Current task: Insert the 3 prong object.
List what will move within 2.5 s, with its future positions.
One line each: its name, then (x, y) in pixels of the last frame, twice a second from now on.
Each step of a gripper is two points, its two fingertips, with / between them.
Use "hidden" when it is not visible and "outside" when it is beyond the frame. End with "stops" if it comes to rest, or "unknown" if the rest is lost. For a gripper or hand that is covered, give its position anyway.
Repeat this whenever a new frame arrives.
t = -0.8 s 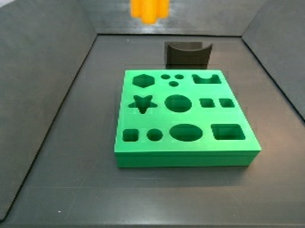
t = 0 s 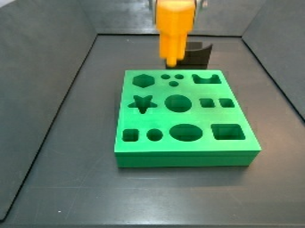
orange three-prong peg: (175, 30) (177, 46) (183, 54) (177, 57) (177, 68) (177, 73)
robot gripper: (155, 24)/(194, 25) (159, 42)/(195, 44) (165, 51)/(201, 52) (160, 54)/(194, 56) (160, 66)/(193, 68) (160, 72)/(193, 73)

